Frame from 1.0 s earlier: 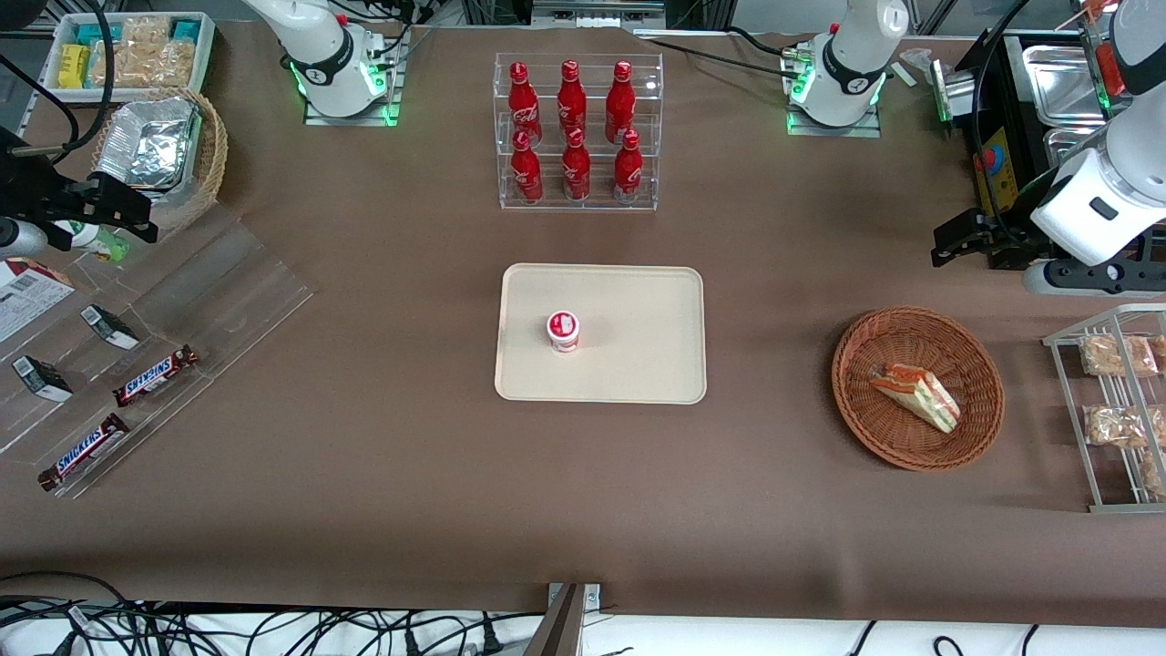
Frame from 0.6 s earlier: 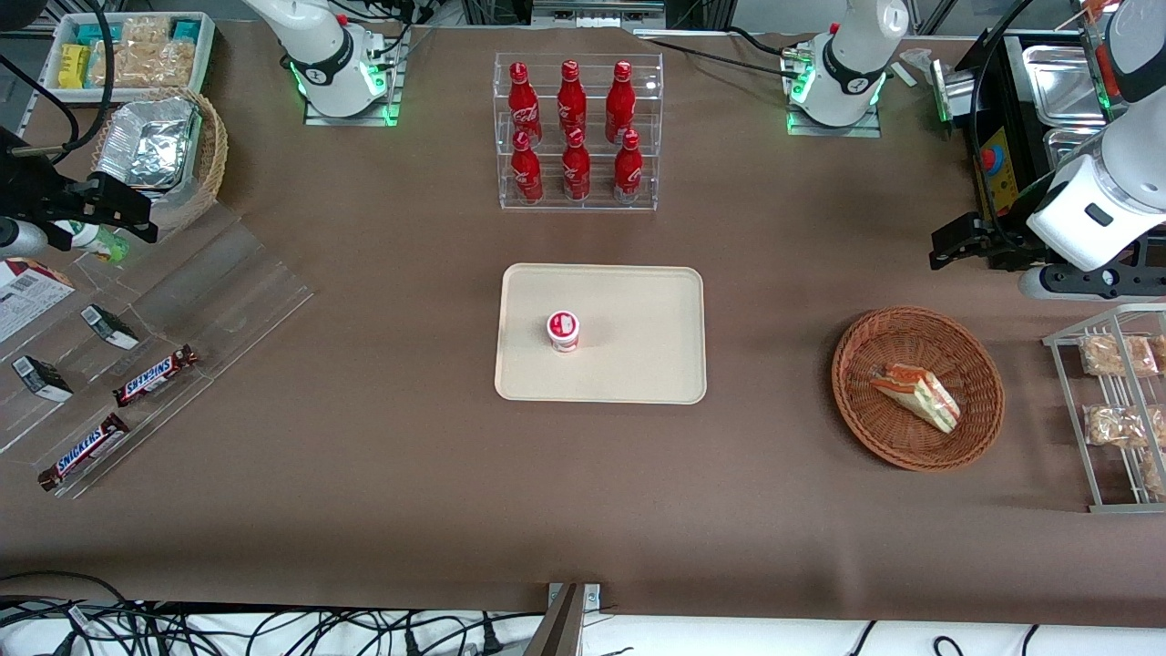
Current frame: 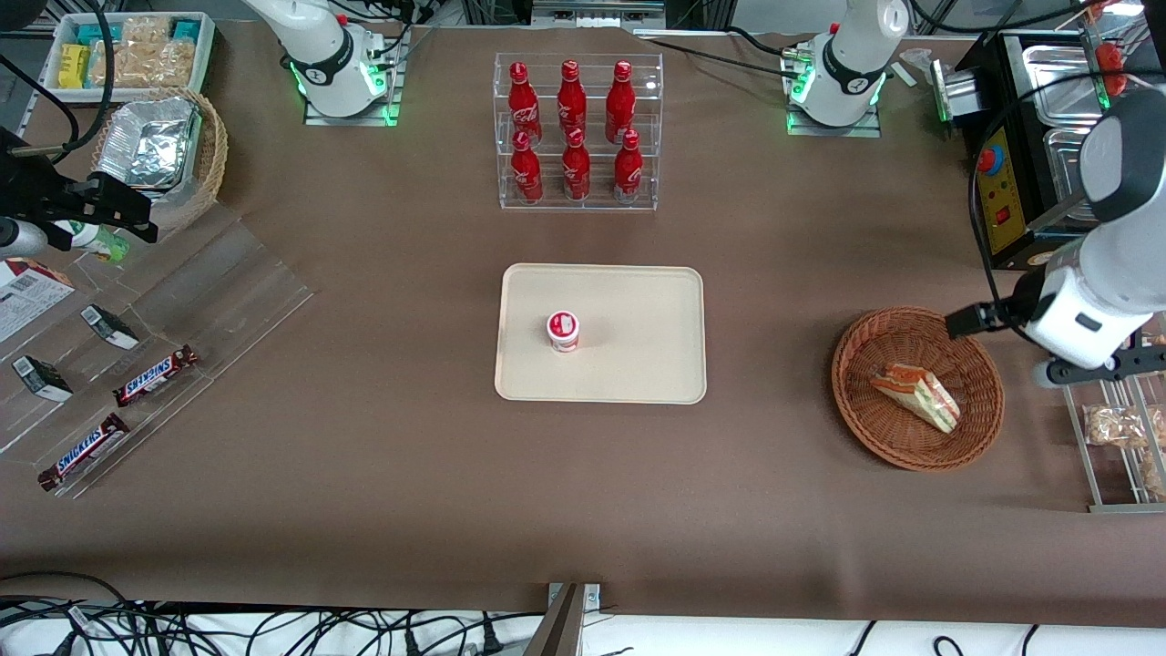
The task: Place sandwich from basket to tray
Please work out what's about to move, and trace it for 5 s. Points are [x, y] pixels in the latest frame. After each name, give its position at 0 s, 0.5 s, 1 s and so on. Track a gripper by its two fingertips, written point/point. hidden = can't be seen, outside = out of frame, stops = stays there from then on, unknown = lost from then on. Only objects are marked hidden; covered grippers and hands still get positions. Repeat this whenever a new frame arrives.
wrapped triangular sandwich: [918, 395] [918, 395] [918, 395] [918, 395] [918, 395] [918, 395] [933, 397] [947, 391] [898, 366] [797, 343] [727, 328]
gripper: [952, 330]/[1019, 319] [964, 391]/[1011, 353] [948, 415]/[980, 371] [924, 418]/[953, 374] [905, 412]/[931, 370] [902, 398]/[916, 376] [925, 396]/[933, 384] [944, 381]/[951, 373] [885, 345]/[896, 340] [775, 312]/[788, 310] [703, 289]/[715, 289]

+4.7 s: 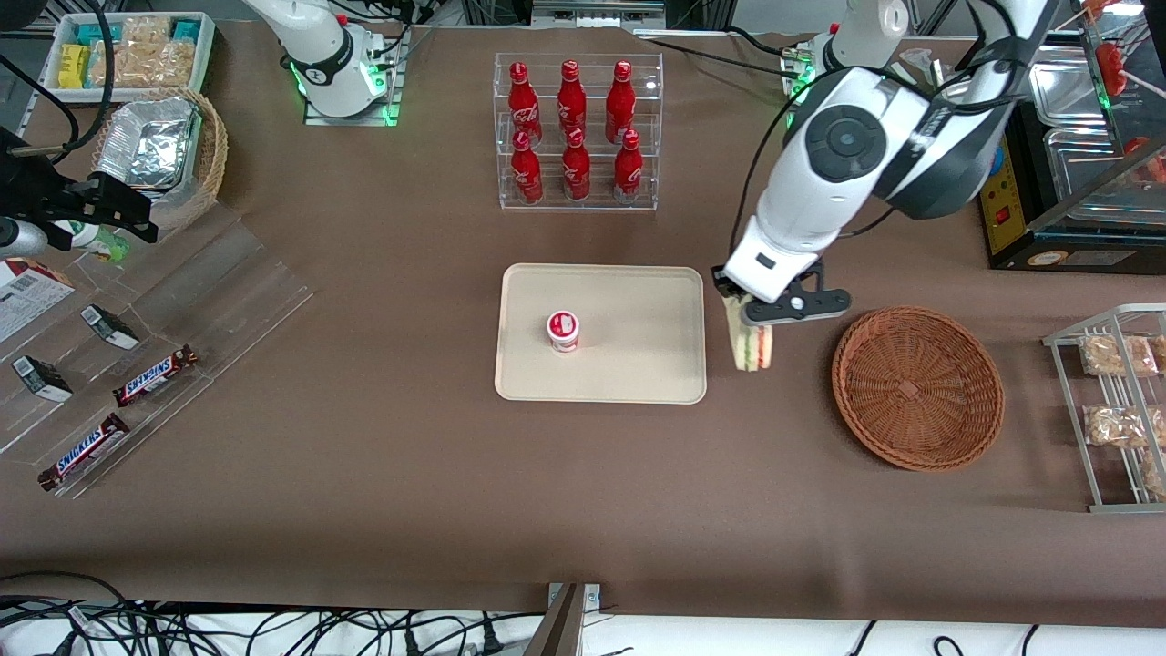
wrapped triangular sandwich: [749, 332] [707, 324] [665, 317] [654, 318] stops
gripper: [738, 299]/[751, 297] [680, 283]/[692, 283] [652, 290]/[663, 290] [647, 299]/[657, 298] [648, 301]/[657, 301] [631, 310]/[669, 309] [664, 342]/[719, 329] [764, 375]/[820, 347] [793, 369]/[848, 342] [856, 336]/[917, 313] [923, 289]/[993, 279]

